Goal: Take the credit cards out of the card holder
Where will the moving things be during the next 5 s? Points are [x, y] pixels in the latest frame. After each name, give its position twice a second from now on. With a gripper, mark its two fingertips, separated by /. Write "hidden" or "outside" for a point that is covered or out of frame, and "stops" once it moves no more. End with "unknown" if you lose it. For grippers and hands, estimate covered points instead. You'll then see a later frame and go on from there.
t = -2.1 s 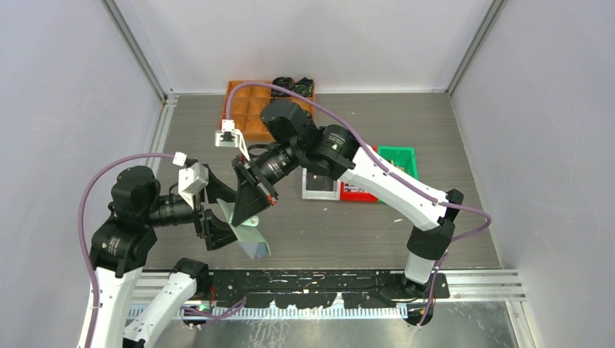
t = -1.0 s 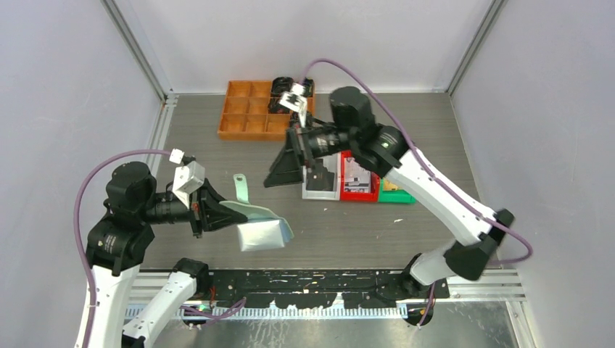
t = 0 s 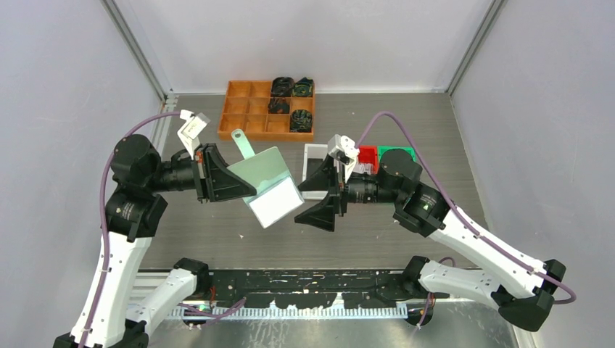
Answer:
green card holder: [266, 185] [262, 183] [261, 181] [260, 179] [260, 178] [250, 182] [248, 187] [248, 185] [249, 183] [256, 187] [266, 191]
robot's left gripper: [257, 188]/[256, 189] [255, 188]/[255, 189] [255, 187]/[255, 188] [255, 187]/[254, 192] [246, 191]/[247, 223] [247, 198]/[248, 226] [246, 203]/[245, 231] [244, 196]/[247, 209] [240, 191]/[243, 197] [245, 186]/[246, 191] [248, 178]/[249, 182]
robot's right gripper: [295, 217]/[298, 187] [287, 201]/[292, 177] [272, 188]/[274, 171] [270, 180]/[270, 180] [271, 172]/[271, 171] [259, 177]/[259, 177] [259, 179]/[259, 179] [258, 180]/[258, 179] [252, 179]/[253, 176] [273, 193]/[271, 180] [297, 210]/[292, 187]

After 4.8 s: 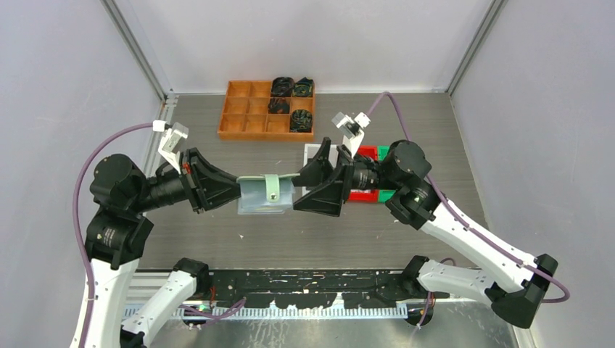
green card holder: [266, 193] [267, 187] [266, 184] [266, 180] [266, 179] [258, 188] [251, 195] [248, 197] [247, 202] [255, 206] [261, 211]
orange credit card with black stripe: hidden hidden hidden hidden hidden [261, 199] [260, 199] [255, 202] [251, 208] [258, 215] [266, 221]
robot's left gripper: [248, 181]/[249, 185] [249, 172]/[250, 175] [247, 169]/[248, 172] [247, 168]/[248, 171] [245, 165]/[253, 185] [227, 181]/[245, 214] [227, 175]/[248, 202] [233, 179]/[253, 202] [238, 191]/[244, 199] [244, 198]/[245, 201] [253, 206]/[253, 209]
robot's right gripper: [293, 204]/[287, 183] [291, 199]/[292, 180] [284, 190]/[285, 173] [275, 177]/[273, 165] [271, 162]/[269, 160] [266, 167]/[270, 168] [260, 190]/[265, 190] [249, 187]/[255, 187] [245, 193]/[251, 193] [251, 200]/[259, 199] [270, 208]/[274, 199]

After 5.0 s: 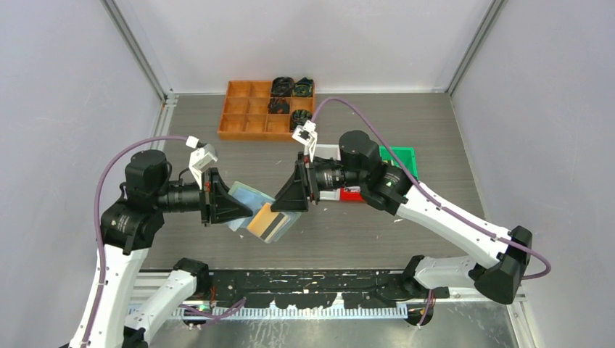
robot's left gripper: [253, 207]/[254, 210] [255, 212]/[254, 214] [255, 212]/[255, 214] [255, 212]/[255, 216] [246, 201]/[252, 228] [241, 209]/[244, 216] [244, 211]/[245, 214] [245, 208]/[252, 233] [249, 207]/[250, 215] [250, 206]/[250, 207] [251, 215]/[251, 217]
robot's right gripper: [271, 208]/[275, 199] [266, 201]/[269, 190] [261, 202]/[263, 191] [255, 211]/[256, 205] [255, 209]/[255, 209] [257, 204]/[257, 204] [259, 205]/[259, 205] [254, 195]/[254, 195] [258, 195]/[258, 195] [260, 201]/[260, 197] [262, 226]/[263, 215]

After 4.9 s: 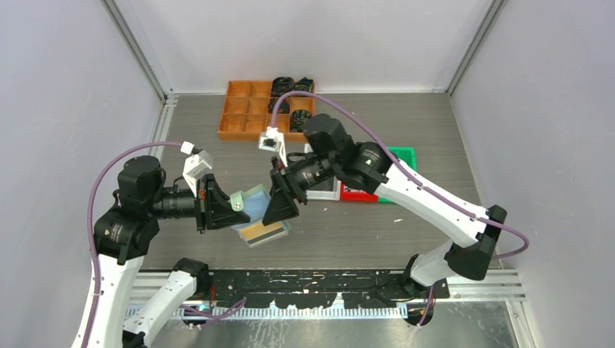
green card holder: [259, 216] [255, 225] [246, 214] [242, 193] [248, 181] [253, 185] [253, 196] [252, 193] [252, 186] [253, 176] [255, 174]
orange credit card with black stripe: [262, 232] [259, 240] [248, 230] [240, 209] [240, 195] [243, 196] [243, 206] [240, 204] [241, 195] [245, 181] [248, 178]
robot's left gripper: [251, 214]/[251, 215] [249, 223]/[249, 225] [247, 214]/[248, 241] [249, 206]/[253, 233] [254, 201]/[255, 212] [255, 199]/[256, 204] [252, 213]/[252, 220] [250, 214]/[250, 223] [249, 196]/[254, 212] [249, 184]/[254, 195] [250, 180]/[252, 186]
robot's right gripper: [263, 222]/[264, 211] [260, 228]/[262, 221] [254, 228]/[254, 227] [249, 191]/[249, 191] [256, 183]/[256, 183] [257, 185]/[259, 181] [264, 190]/[268, 182] [263, 195]/[263, 194] [262, 188]/[262, 187] [268, 177]/[268, 177] [271, 177]/[271, 176]

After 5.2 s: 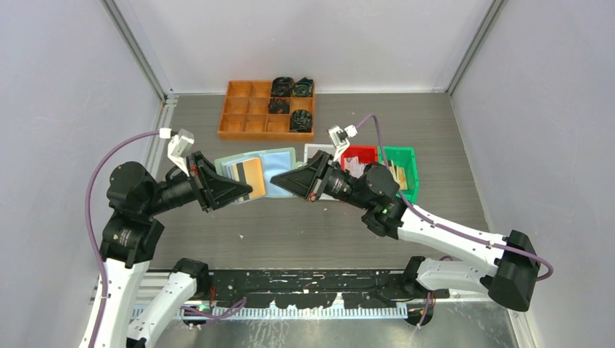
green card holder: [256, 174] [254, 172] [254, 180] [258, 183] [261, 183] [264, 183] [266, 183] [265, 182] [265, 183] [267, 186] [271, 187]
orange credit card with black stripe: [250, 179] [247, 175] [253, 181] [257, 184] [259, 183] [261, 183] [265, 183] [264, 183] [264, 184] [265, 186] [268, 187]
robot's left gripper: [250, 179]/[252, 183] [244, 177]/[248, 180] [247, 185]/[251, 187] [253, 188]/[255, 190] stops
robot's right gripper: [272, 177]/[272, 177] [301, 158]/[310, 151] [258, 186]/[266, 187] [257, 194]/[262, 195] [261, 194]/[262, 195] [266, 193]/[267, 193] [271, 193]/[271, 193] [271, 193]/[273, 192] [271, 182]/[271, 182] [274, 184]/[274, 184] [277, 183]/[277, 183]

